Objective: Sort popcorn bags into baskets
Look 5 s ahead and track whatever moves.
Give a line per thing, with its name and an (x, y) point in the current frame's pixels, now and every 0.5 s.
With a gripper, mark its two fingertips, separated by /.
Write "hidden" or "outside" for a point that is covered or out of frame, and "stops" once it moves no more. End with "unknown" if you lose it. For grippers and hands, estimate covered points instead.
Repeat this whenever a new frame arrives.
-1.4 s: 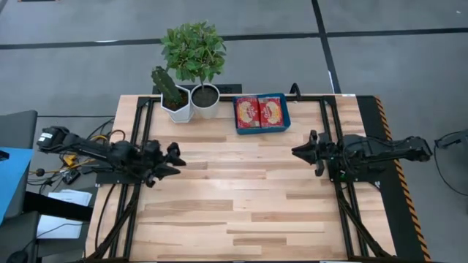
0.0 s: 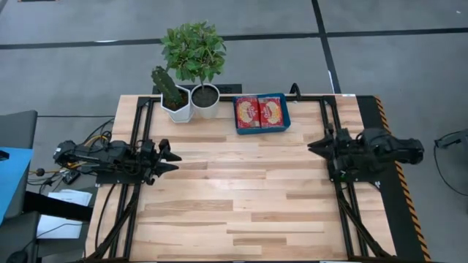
robot's right gripper: (308, 150)/(307, 146) (293, 159)/(292, 155) stops

